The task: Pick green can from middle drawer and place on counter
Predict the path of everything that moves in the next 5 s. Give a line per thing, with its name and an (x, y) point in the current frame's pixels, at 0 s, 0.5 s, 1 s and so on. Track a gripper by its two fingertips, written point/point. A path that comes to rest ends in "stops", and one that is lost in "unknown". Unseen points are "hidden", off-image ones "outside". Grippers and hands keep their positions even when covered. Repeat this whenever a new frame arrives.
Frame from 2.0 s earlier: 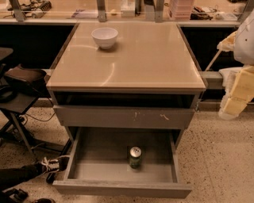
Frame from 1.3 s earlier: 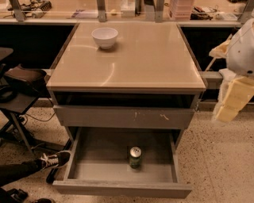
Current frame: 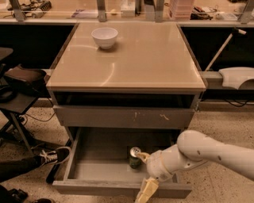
green can: (135, 157) (135, 157) (135, 157) (135, 157) (135, 157) (135, 157) (135, 157) (135, 157) (129, 159) stops
robot gripper: (137, 201)/(136, 155) (135, 201)/(136, 156) (137, 198)/(146, 153) (138, 192)/(155, 149) (138, 189)/(157, 146) (135, 180)/(156, 146) (129, 175)/(151, 143) (125, 179)/(145, 148) (117, 182)/(137, 153) (112, 172)/(135, 146) (111, 169)/(134, 143)

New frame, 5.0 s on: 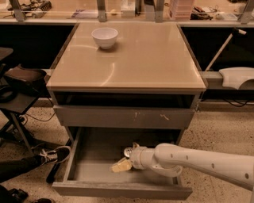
green can: (129, 158) (129, 158) (129, 158) (128, 159) (127, 159) (132, 160) (147, 161) stops
robot gripper: (111, 169)/(134, 143) (110, 165)/(133, 141) (110, 160)/(131, 139) (115, 153)/(124, 143) (115, 152)/(122, 146) (115, 149)/(119, 145) (113, 141)/(114, 139) (110, 136)/(111, 134) (110, 136)/(111, 134) (105, 145)/(116, 129) (102, 155)/(119, 128)

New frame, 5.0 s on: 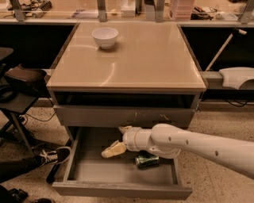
robot gripper: (102, 155)/(119, 128) (112, 156)/(137, 129) (122, 157)/(154, 131) (122, 155)/(155, 130) (119, 156)/(151, 133) (127, 156)/(160, 138) (128, 156)/(161, 140) (131, 156)/(161, 143) (131, 158)/(161, 146) (131, 164)/(161, 151) (128, 164)/(158, 151)

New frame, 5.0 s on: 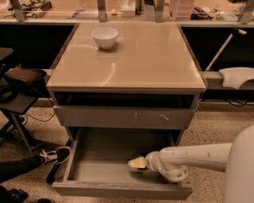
green can: (148, 161) (146, 161) (144, 161) (145, 160) (145, 159) (157, 148) (175, 134) (171, 113) (150, 91) (150, 88) (150, 76)
robot gripper: (128, 164)/(158, 151) (130, 163)/(152, 153) (132, 162)/(145, 155) (133, 162)/(144, 156) (134, 164)/(144, 155) (147, 156)/(157, 143) (164, 144)/(175, 127) (159, 125)/(171, 105) (136, 105)/(150, 83) (136, 101)/(150, 80) (137, 86)/(150, 70)

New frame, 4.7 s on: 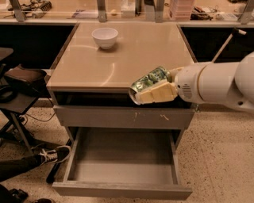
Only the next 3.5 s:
green can: (150, 85) (149, 72) (148, 60) (151, 53) (154, 55) (157, 59) (156, 59) (156, 57)
robot gripper: (136, 98)/(151, 78) (138, 79)/(150, 66) (137, 64)/(148, 55) (140, 56)/(150, 49) (143, 58)/(153, 50) (146, 63)/(154, 54) (146, 63)/(154, 54) (148, 63)/(156, 50)

